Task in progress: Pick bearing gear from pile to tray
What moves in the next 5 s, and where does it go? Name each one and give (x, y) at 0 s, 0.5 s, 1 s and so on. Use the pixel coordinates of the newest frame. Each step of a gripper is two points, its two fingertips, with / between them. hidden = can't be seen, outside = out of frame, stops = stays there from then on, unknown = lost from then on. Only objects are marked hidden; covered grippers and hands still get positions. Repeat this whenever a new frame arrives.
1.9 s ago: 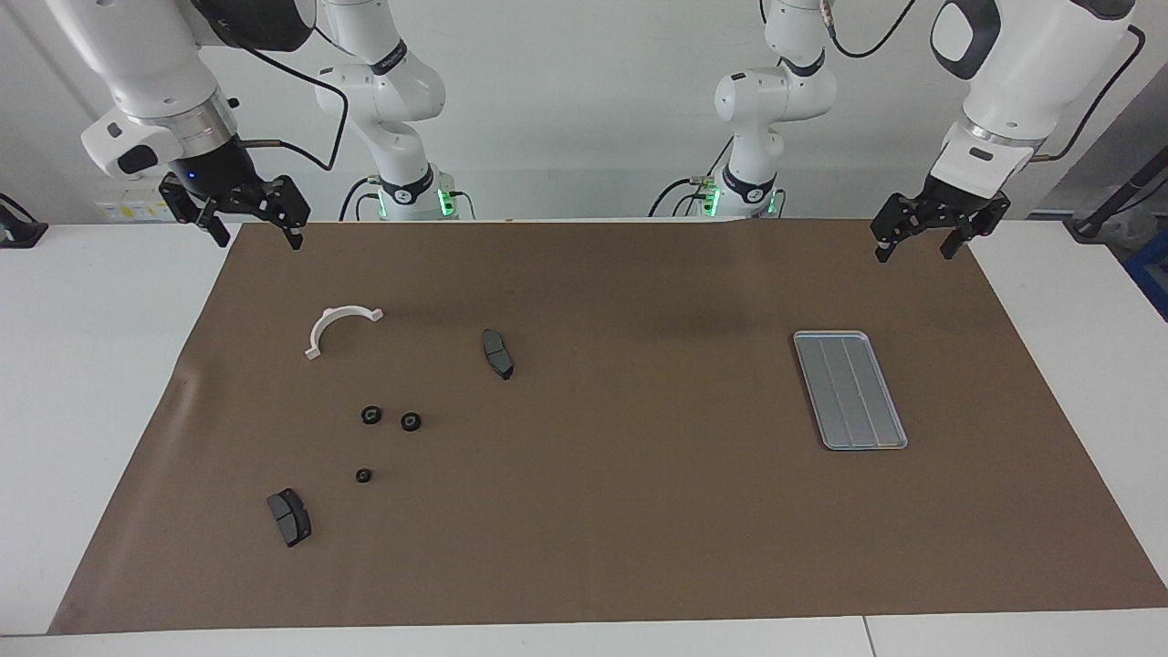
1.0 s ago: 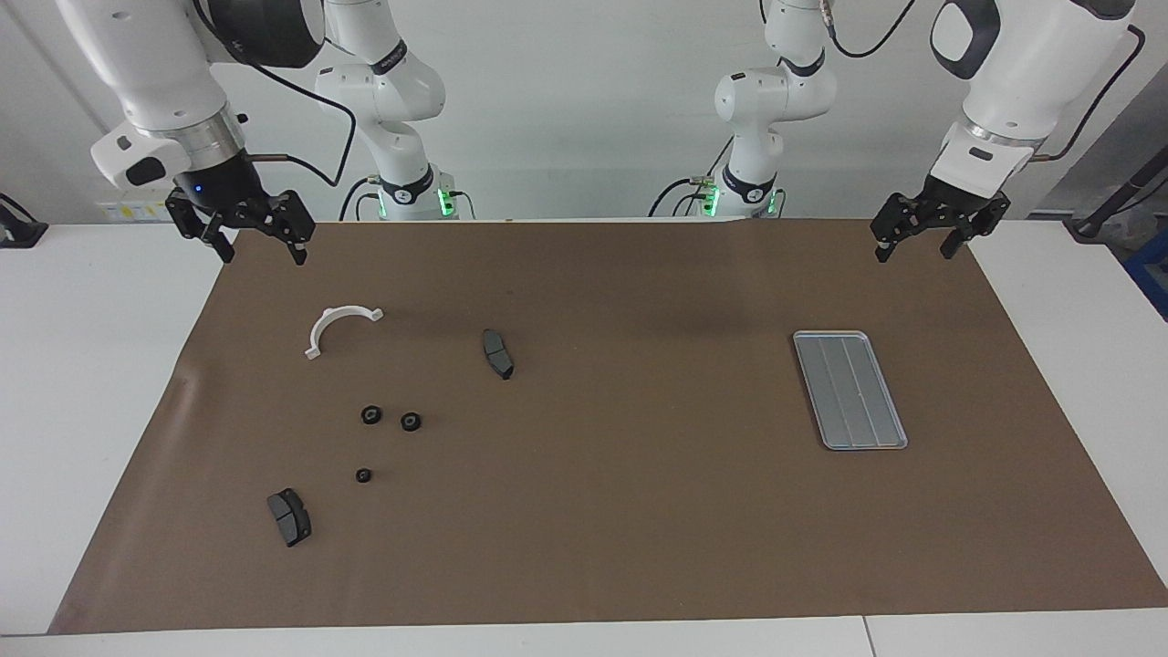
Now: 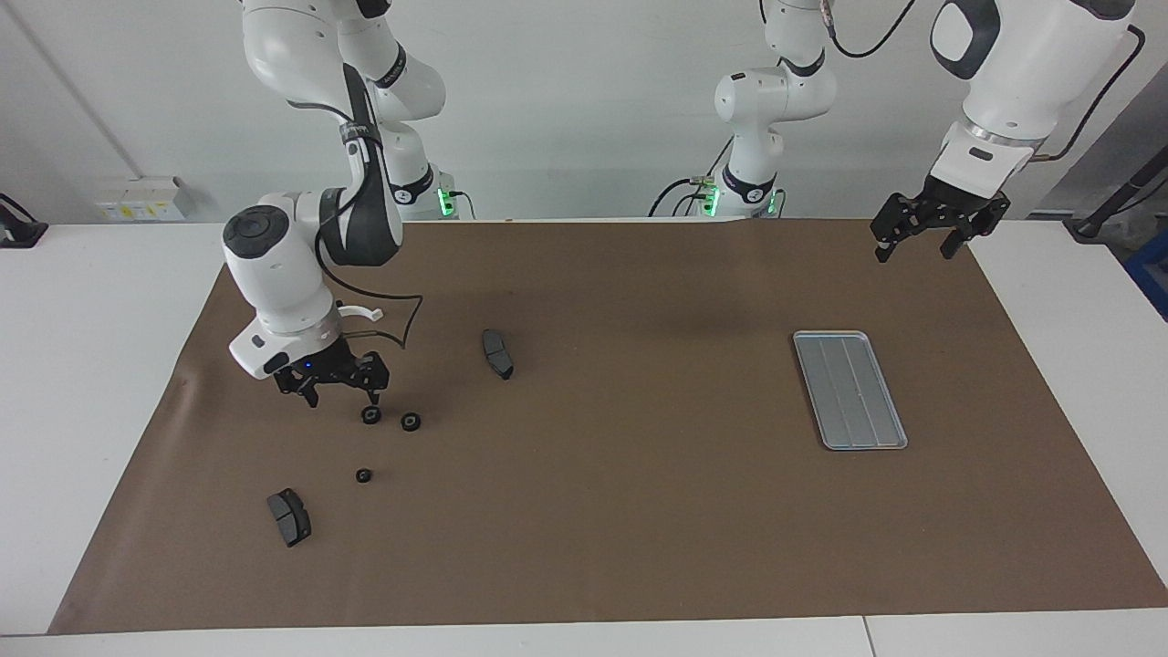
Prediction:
black bearing gear: (370, 414) (370, 414) (370, 414) (370, 414) (370, 414) (374, 412) (381, 408) (490, 383) (584, 371) (602, 379) (600, 383)
robot's right gripper: (317, 403)/(373, 401) (339, 413)/(391, 410) (347, 416)/(391, 414) (349, 418)/(385, 416) (350, 420)/(386, 418) (360, 421)/(379, 420) (369, 413)/(390, 413) (477, 387)/(497, 389) (574, 375)/(593, 377) (594, 382)/(611, 385) (562, 379)/(607, 387)

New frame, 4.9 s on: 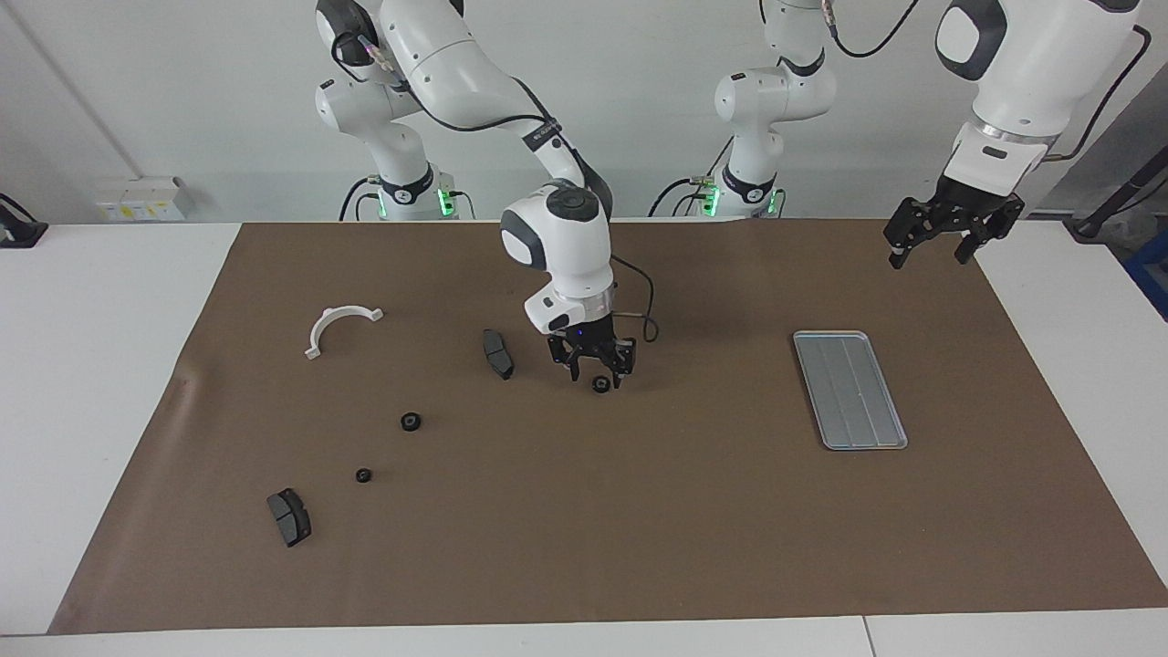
black bearing gear: (411, 422) (411, 422) (411, 422) (411, 422) (411, 422) (411, 422) (412, 423) (399, 411) (403, 403) (408, 401) (420, 399)
robot's left gripper: (902, 262)/(964, 256) (858, 318)/(900, 314) (758, 368)/(795, 362) (651, 406)/(687, 398) (597, 400)/(633, 393) (584, 399)/(616, 393) (581, 392)/(611, 386) stops
robot's right gripper: (576, 380)/(614, 386) (455, 404)/(510, 410) (389, 423)/(444, 418) (372, 424)/(425, 419) (385, 422)/(425, 419) (399, 424)/(420, 421) (402, 424)/(421, 422) (389, 416)/(410, 415) (393, 403)/(413, 403) (398, 402)/(419, 402) (405, 401)/(425, 401)

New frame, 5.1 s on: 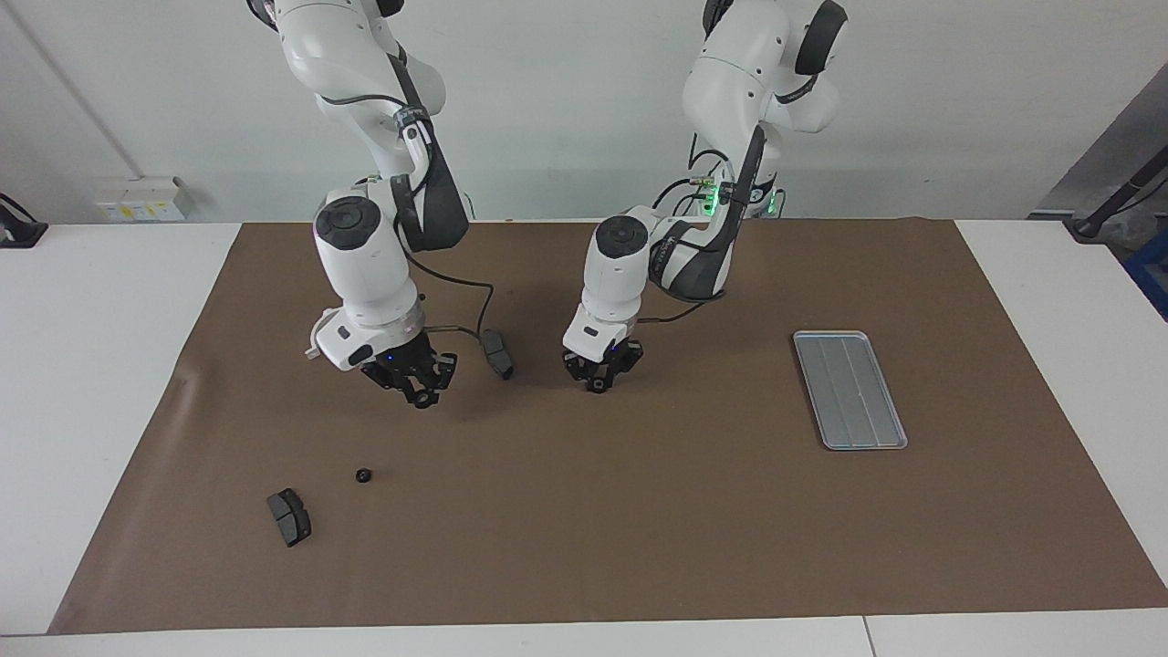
black bearing gear: (600, 383) (600, 385) (663, 409) (809, 405) (869, 392) (849, 400) (843, 404) stops
black bearing gear: (423, 398) (465, 387) (503, 376) (557, 369) (589, 370) stops
robot's left gripper: (587, 390)/(607, 386) (590, 391)/(607, 388) (651, 420)/(669, 415) (816, 405)/(835, 401) (865, 395)/(884, 393) (844, 404)/(862, 403) (840, 406)/(860, 405) (825, 413)/(859, 411) (726, 415)/(757, 411) (625, 412)/(657, 408) (587, 402)/(617, 399)
robot's right gripper: (412, 399)/(432, 400) (456, 388)/(476, 389) (486, 379)/(505, 380) (552, 368)/(571, 369) (582, 371)/(600, 372) (557, 373)/(604, 376) (451, 415)/(505, 418) (346, 457)/(403, 453) (340, 482)/(391, 476) (346, 474)/(380, 470) (348, 474)/(376, 472)

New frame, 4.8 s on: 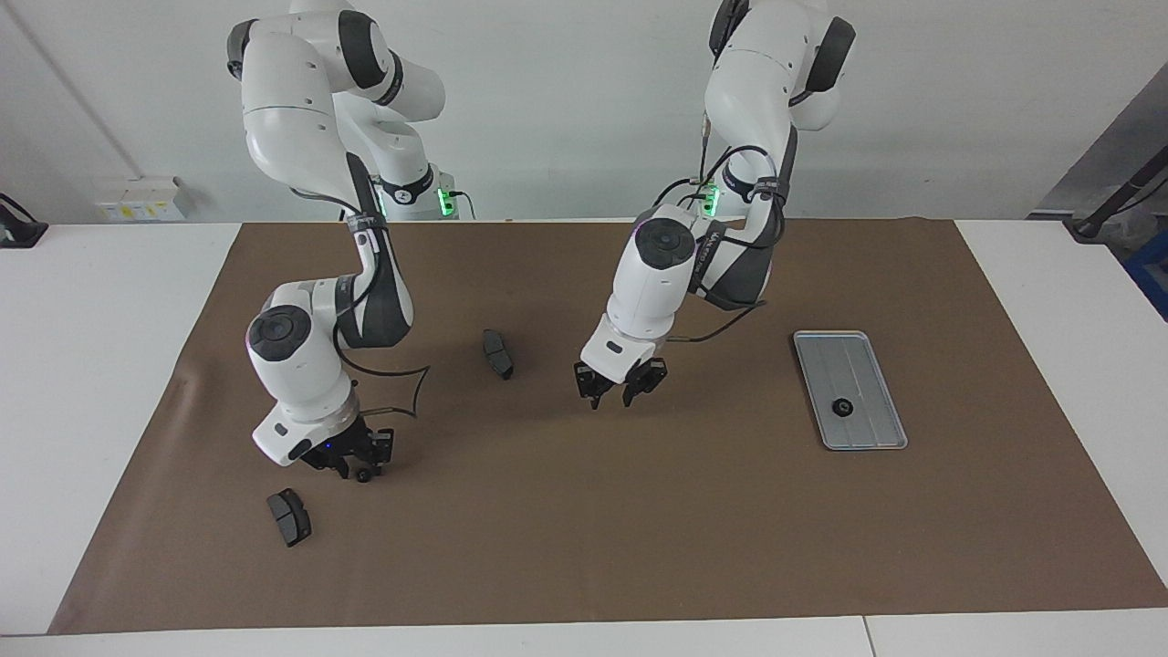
black bearing gear: (589, 376) (589, 376) (589, 376) (589, 376) (589, 376) (589, 376) (589, 376) (589, 376) (589, 376) (590, 377) (619, 393)
small black bearing gear: (363, 474) (363, 474) (363, 474) (363, 474) (363, 474) (360, 476) (355, 472) (347, 452) (342, 433) (343, 433) (358, 428)
robot's left gripper: (595, 407)/(626, 405) (578, 393)/(607, 390) (568, 380)/(596, 375) (570, 372)/(596, 365) (573, 370)/(598, 362) (572, 373)/(596, 363) (571, 376)/(595, 366) (573, 379)/(595, 369) (574, 380)/(596, 371) (578, 380)/(592, 374) (594, 393)/(608, 386)
robot's right gripper: (345, 474)/(376, 471) (349, 474)/(376, 472) (348, 477)/(376, 475) (346, 476)/(373, 474) (343, 477)/(370, 475) (350, 477)/(363, 476) (350, 478)/(364, 477) (338, 447)/(353, 447) (335, 432)/(351, 432) stops

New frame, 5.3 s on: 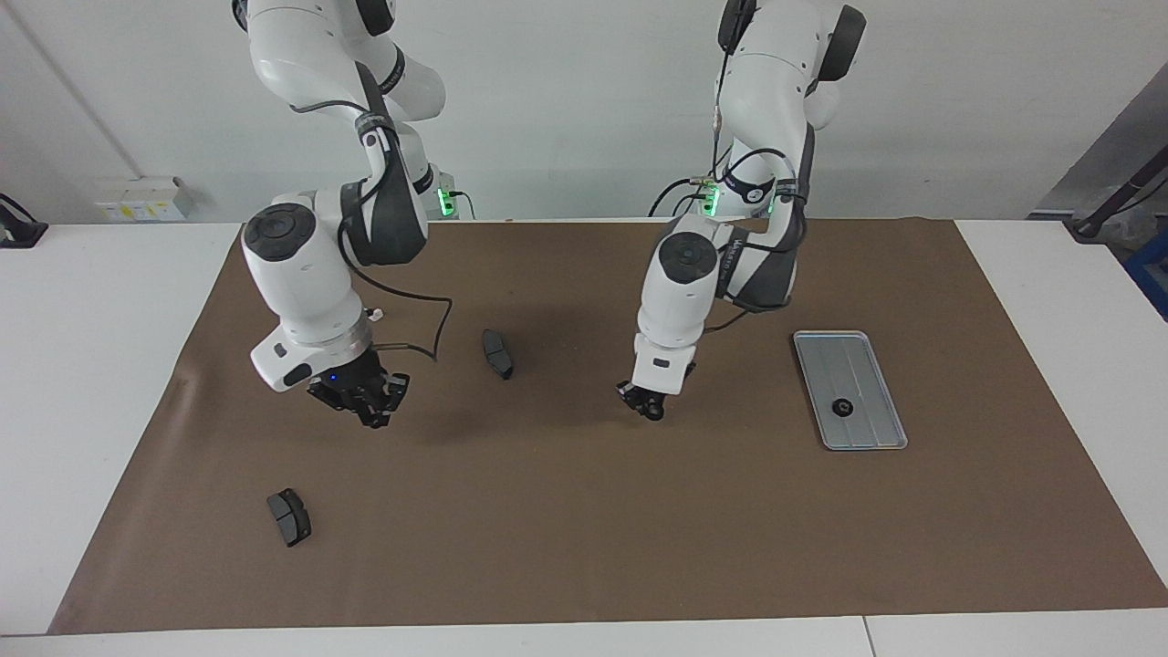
black bearing gear: (653, 411) (787, 434) (872, 423) (872, 383) (858, 371) stops
small black bearing gear: (376, 422) (515, 383) (588, 369) (584, 378) (588, 380) (588, 380) (588, 380) (588, 380) (588, 380) hidden (588, 380)
robot's left gripper: (642, 413)/(656, 405) (772, 433)/(788, 428) (865, 418)/(882, 416) (865, 379)/(882, 378) (849, 365)/(867, 364) (837, 371)/(868, 370) (749, 383)/(775, 378) (653, 395)/(679, 389) (612, 413)/(637, 408) (587, 412)/(612, 409) (566, 395)/(590, 392)
robot's right gripper: (369, 421)/(383, 421) (506, 386)/(519, 387) (582, 370)/(594, 372) (579, 379)/(591, 380) (564, 376)/(604, 380) (474, 395)/(529, 401) (372, 394)/(433, 402) (290, 340)/(355, 347) (228, 265)/(293, 273) (239, 251)/(304, 258) (240, 251)/(305, 258)

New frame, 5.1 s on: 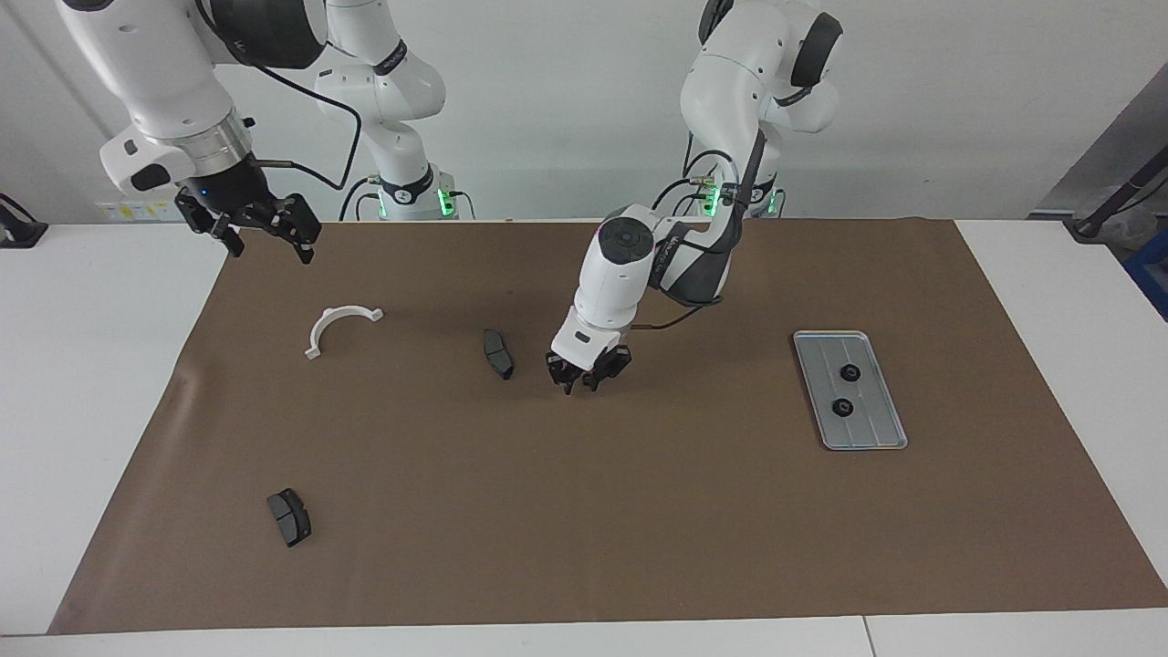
robot's left gripper: (566, 393)/(591, 390) (564, 381)/(588, 376) (563, 373)/(586, 366) (565, 368)/(587, 361) (565, 368)/(586, 361) (563, 368)/(583, 360) (568, 373)/(588, 365) (569, 381)/(587, 373) stops

